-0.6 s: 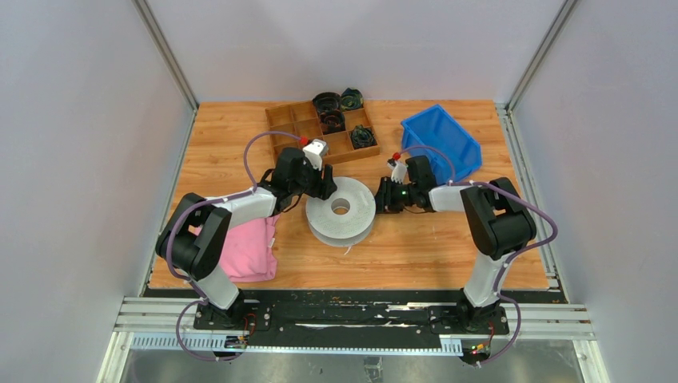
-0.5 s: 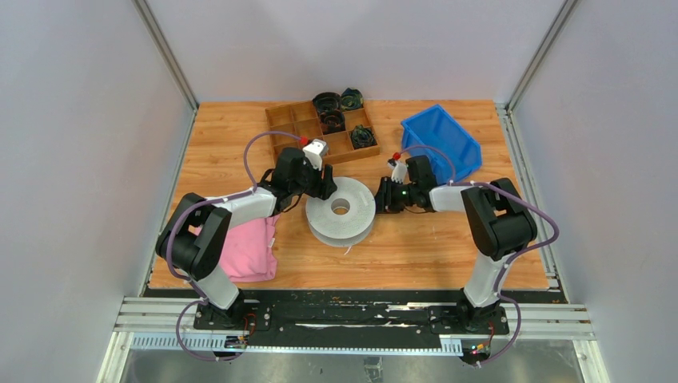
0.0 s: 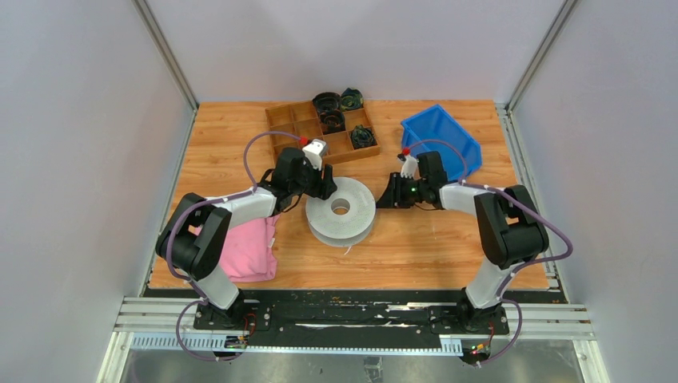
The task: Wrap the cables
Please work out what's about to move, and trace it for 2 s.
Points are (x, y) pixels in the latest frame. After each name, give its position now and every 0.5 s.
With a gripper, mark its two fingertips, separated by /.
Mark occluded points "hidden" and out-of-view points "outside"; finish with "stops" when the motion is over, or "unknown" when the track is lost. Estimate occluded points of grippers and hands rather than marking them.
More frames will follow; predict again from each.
robot's left gripper: (323, 182)/(337, 188) (316, 174)/(337, 183) (263, 125)/(293, 132) (229, 149)/(263, 156) (225, 153)/(260, 160)
robot's right gripper: (377, 205)/(381, 205) (399, 192)/(406, 189) (436, 171)/(457, 161) (457, 176)/(483, 168) (462, 175)/(490, 167)

